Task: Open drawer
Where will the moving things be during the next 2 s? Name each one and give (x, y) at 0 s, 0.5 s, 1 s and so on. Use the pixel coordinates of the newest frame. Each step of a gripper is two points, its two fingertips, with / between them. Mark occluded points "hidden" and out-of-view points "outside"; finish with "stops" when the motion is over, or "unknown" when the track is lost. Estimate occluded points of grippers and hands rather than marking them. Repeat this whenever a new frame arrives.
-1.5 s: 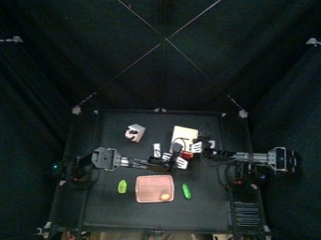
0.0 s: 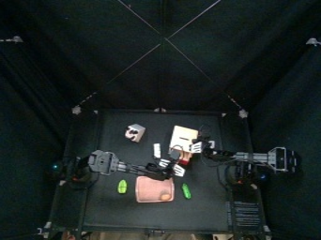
robot's left gripper: (177, 166)/(183, 169) (176, 168)/(182, 171) (175, 169)/(182, 173) (175, 171)/(182, 174) (173, 174)/(182, 179)

